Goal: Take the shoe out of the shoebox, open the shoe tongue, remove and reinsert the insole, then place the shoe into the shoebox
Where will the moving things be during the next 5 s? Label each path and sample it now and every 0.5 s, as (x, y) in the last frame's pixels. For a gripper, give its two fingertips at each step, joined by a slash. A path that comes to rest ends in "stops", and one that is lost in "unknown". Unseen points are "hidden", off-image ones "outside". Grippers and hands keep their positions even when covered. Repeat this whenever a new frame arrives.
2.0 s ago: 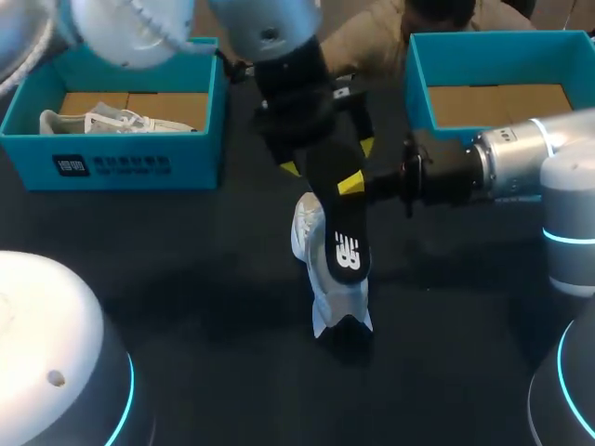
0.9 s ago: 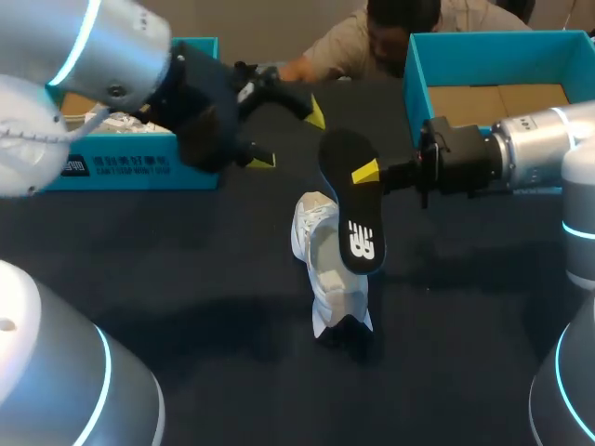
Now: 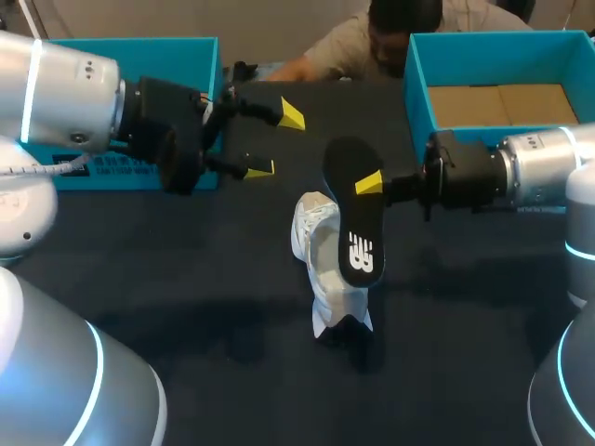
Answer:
black insole with white logo: (357, 210) (356, 206) (350, 203) (332, 204) (322, 209) (322, 209) (320, 207) (316, 214) (312, 221) (310, 225) (309, 227)
robot's left gripper: (301, 125)/(274, 166) (294, 141)/(275, 183) (286, 151)/(277, 192) (295, 152)/(291, 191) (316, 156)/(314, 177) (325, 161)/(323, 179) (325, 171)/(325, 175) (324, 176)/(324, 179) (319, 185)/(319, 189) (315, 191)/(314, 194) (314, 191)/(314, 194)
robot's right gripper: (356, 192)/(356, 194) (358, 188)/(358, 189) (350, 185)/(350, 187) (333, 187)/(333, 188) (321, 190)/(321, 192) (321, 188)/(321, 190) (320, 189)/(320, 191) (319, 186)/(320, 195) (342, 187)/(347, 220) (366, 194)/(375, 226) (368, 194)/(377, 226)

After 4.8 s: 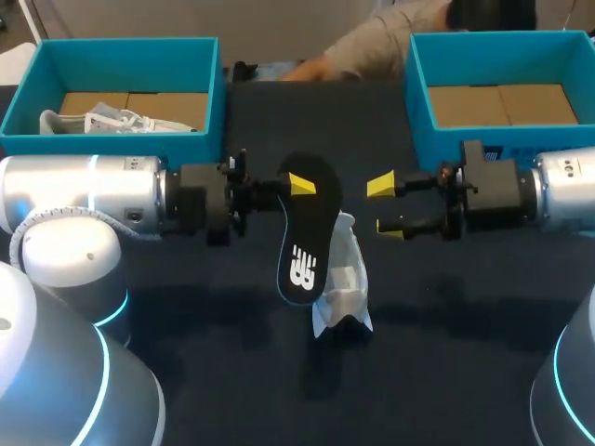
black insole with white logo: (309, 227) (309, 227) (309, 227) (309, 227) (301, 225) (280, 222) (268, 218) (272, 223) (279, 237) (284, 245) (296, 250)
robot's left gripper: (314, 191)/(314, 194) (314, 191)/(314, 194) (314, 192)/(314, 195) (314, 192)/(314, 195) (315, 192)/(315, 195) (297, 200)/(297, 204) (294, 203)/(294, 207) (298, 214)/(298, 218) (303, 234)/(303, 238) (304, 238)/(304, 242) (313, 245)/(313, 249)
robot's right gripper: (368, 194)/(377, 226) (369, 205)/(382, 226) (396, 216)/(406, 209) (408, 235)/(407, 203) (409, 228)/(405, 188) (405, 236)/(402, 189) (405, 246)/(401, 198) (405, 256)/(401, 207) (405, 263)/(396, 217) (403, 262)/(396, 217) (398, 272)/(389, 226)

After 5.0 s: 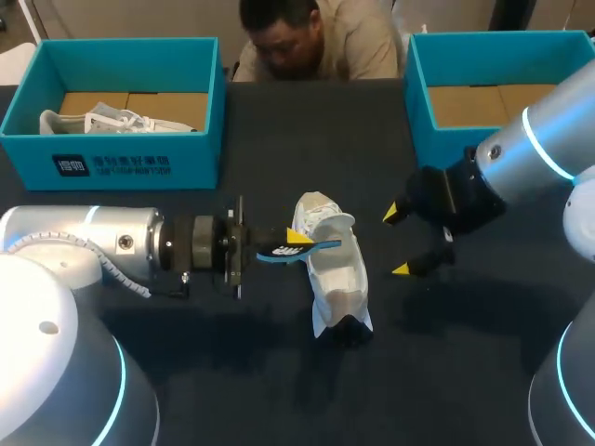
black insole with white logo: (296, 250) (308, 260) (314, 265) (324, 270) (334, 275) (340, 278) (342, 279) (344, 279) (346, 274) stops
robot's left gripper: (313, 245)/(313, 249) (320, 255)/(320, 258) (325, 260)/(326, 263) (334, 262)/(334, 266) (339, 270)/(339, 273) (344, 269)/(344, 272) (347, 270)/(347, 273) (343, 268)/(343, 271) (348, 258)/(347, 268) (345, 257)/(344, 273) (339, 272)/(339, 275)
robot's right gripper: (398, 272)/(389, 226) (385, 277)/(376, 231) stops

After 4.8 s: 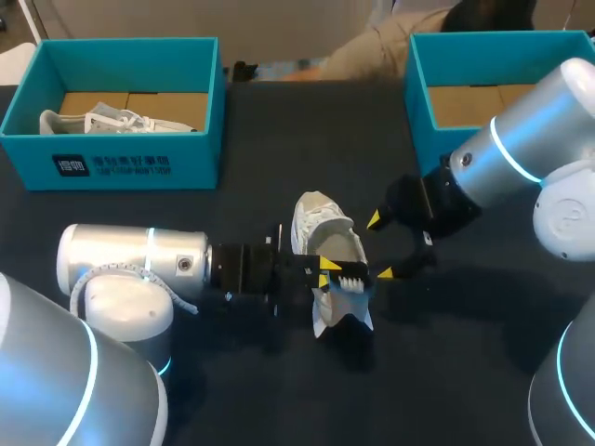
black insole with white logo: (344, 276) (341, 269) (344, 264) (343, 264) (342, 263) (341, 257) (339, 257) stops

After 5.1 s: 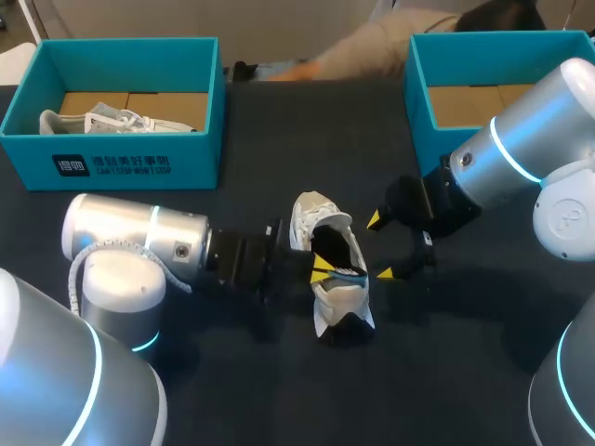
robot's left gripper: (333, 271)/(333, 273) (340, 268)/(338, 279) (336, 279)/(336, 280) (335, 269)/(332, 277) (334, 262)/(329, 281) (334, 256)/(328, 278) (327, 235)/(312, 265) (331, 211)/(296, 254) (335, 211)/(292, 247) (330, 225)/(282, 254) (331, 210)/(279, 231)
robot's right gripper: (382, 277)/(373, 233) (382, 277)/(373, 233) (382, 277)/(373, 233) (382, 277)/(373, 233) (382, 277)/(373, 233) (382, 277)/(373, 233) (382, 277)/(373, 233) (383, 277)/(375, 233) (407, 251)/(402, 208) (452, 234)/(441, 193) (474, 219)/(459, 180)

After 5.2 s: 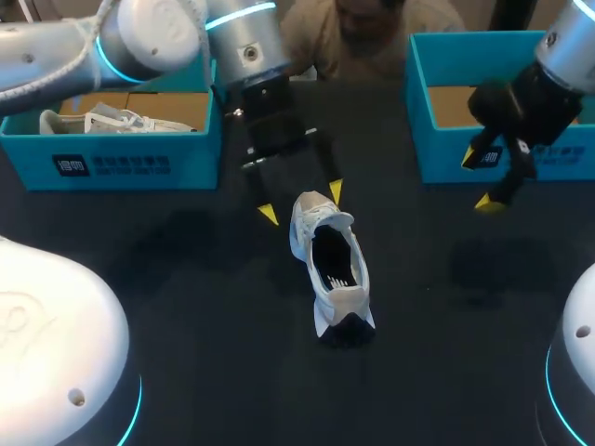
robot's left gripper: (333, 204)/(280, 222) (324, 212)/(302, 219) (315, 238)/(314, 238) (321, 244)/(321, 244) (323, 244)/(322, 244) (332, 261)/(331, 261) (336, 272)/(335, 272) (332, 278)/(332, 278) (338, 280)/(337, 280) (337, 296)/(336, 296) (346, 293)/(345, 293)

